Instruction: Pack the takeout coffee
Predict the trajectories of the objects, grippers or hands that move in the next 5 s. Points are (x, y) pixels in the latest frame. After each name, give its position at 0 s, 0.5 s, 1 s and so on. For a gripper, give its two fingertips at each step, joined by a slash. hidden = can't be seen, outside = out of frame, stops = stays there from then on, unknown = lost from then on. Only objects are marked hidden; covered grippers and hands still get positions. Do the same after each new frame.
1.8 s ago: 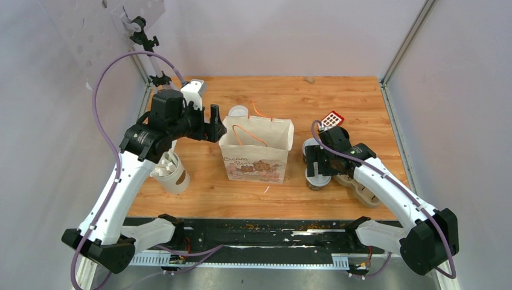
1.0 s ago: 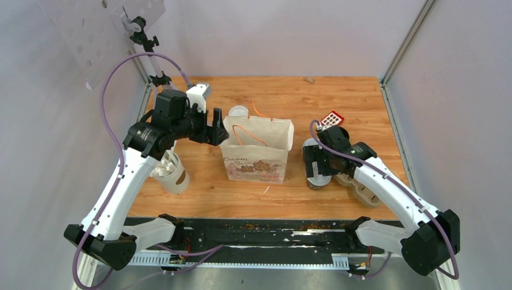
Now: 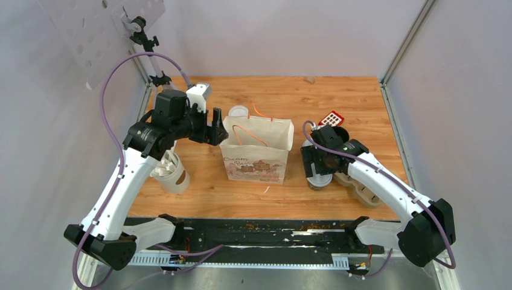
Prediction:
dark coffee cup with white lid: (318, 177) (318, 177) (318, 175) (318, 158) (314, 127) (288, 121) (265, 138) (265, 145) hidden hidden hidden
robot's left gripper: (208, 130)/(227, 134) (208, 130)/(226, 135) (208, 131)/(226, 135) (208, 132)/(224, 136) (217, 126)/(228, 130) (229, 120)/(229, 120) (230, 119)/(230, 119) (231, 118)/(231, 118) (233, 123)/(233, 123) (223, 134)/(230, 138) (212, 155)/(223, 160)
robot's right gripper: (308, 174)/(331, 169) (309, 174)/(330, 169) (310, 173)/(329, 169) (310, 154)/(331, 151) (315, 126)/(337, 121) (291, 123)/(309, 114) (266, 143)/(282, 128) (265, 154)/(279, 134) (261, 160)/(271, 138) (260, 169)/(267, 147) (252, 175)/(258, 153)

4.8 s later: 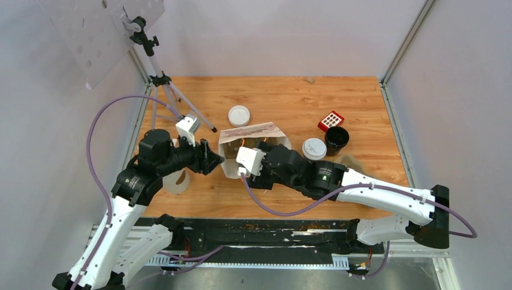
robot's left gripper: (212, 152)/(223, 158) (213, 159)/(224, 163) (212, 159)/(221, 162) (222, 163)/(222, 163) (223, 164)/(223, 164) (227, 163)/(227, 163) (225, 163)/(225, 163) (214, 157)/(220, 158) (211, 150)/(220, 151) (218, 155)/(218, 155) (222, 155)/(222, 155)
robot's right gripper: (255, 173)/(262, 151) (250, 174)/(257, 152) (251, 173)/(257, 152) (255, 172)/(257, 151) (258, 168)/(257, 147) (254, 175)/(250, 153) (252, 180)/(249, 158) (247, 177)/(245, 155) (246, 176)/(245, 154) (247, 174)/(246, 152) (254, 163)/(252, 142)

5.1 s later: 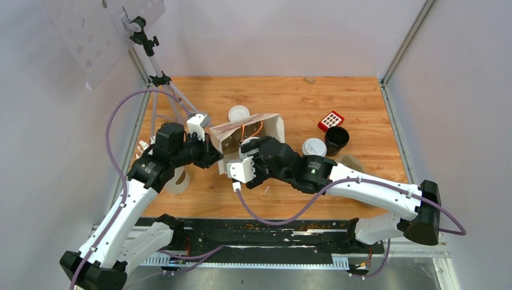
paper bag with orange handles: (249, 143) (253, 141) (255, 144) (257, 147) (259, 145) (256, 137) (254, 134) (262, 134) (265, 135) stops
dark coffee cup with white lid: (250, 147) (257, 141) hidden hidden hidden hidden hidden (274, 131) (274, 128) hidden hidden
robot's left gripper: (223, 156)/(223, 156) (228, 153)/(228, 153) (234, 151)/(234, 151) (228, 147)/(228, 147) (229, 145)/(229, 145) (233, 147)/(233, 147) (235, 150)/(235, 150) (244, 146)/(244, 146) (251, 148)/(251, 148) (253, 149)/(253, 149) (246, 135)/(247, 136)
robot's right gripper: (254, 163)/(252, 141) (261, 156)/(257, 135) (260, 147)/(257, 125) (264, 172)/(259, 149) (265, 163)/(262, 141) (267, 155)/(265, 133) (268, 142)/(266, 121) (275, 150)/(271, 128) (279, 139)/(276, 117) (282, 144)/(277, 122) (276, 155)/(270, 133)

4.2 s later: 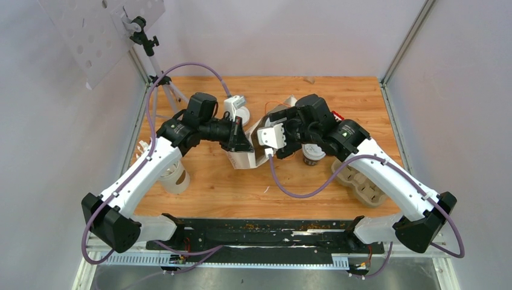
paper bag with orange handles: (262, 135) (264, 137) (265, 139) (266, 141) (266, 141) (266, 141) (269, 142) (275, 138) stops
robot's left gripper: (254, 150)/(254, 150) (253, 141)/(253, 141) (237, 133)/(241, 134) (235, 129)/(241, 129) (238, 132)/(241, 132) (231, 139)/(241, 141) (235, 144)/(239, 145) (240, 149)/(240, 149) (240, 148)/(243, 149) (242, 146)/(249, 147) (247, 146)/(247, 146)
robot's right gripper: (280, 139)/(276, 117) (282, 150)/(276, 129) (272, 155)/(267, 134) (270, 153)/(265, 132) (270, 155)/(264, 135) (270, 150)/(265, 130) (278, 152)/(273, 133) (281, 146)/(278, 128) (282, 142)/(278, 123) stops

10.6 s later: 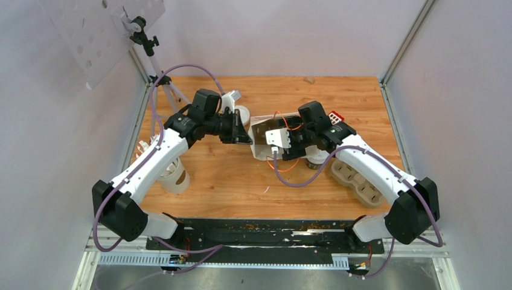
paper bag with orange handles: (283, 137) (280, 138) (279, 139) (279, 139) (278, 139) (274, 140) (270, 142) stops
robot's left gripper: (252, 142)/(252, 142) (249, 142)/(249, 142) (248, 141)/(248, 141) (250, 137)/(250, 137) (245, 137)/(245, 137) (241, 137)/(241, 137) (237, 139)/(237, 139) stops
robot's right gripper: (287, 149)/(284, 128) (281, 155)/(279, 132) (272, 162)/(274, 139) (260, 159)/(262, 138) (269, 122)/(280, 107) (309, 109)/(333, 108) (315, 154)/(335, 153) (309, 149)/(331, 147) (308, 150)/(329, 147) stops

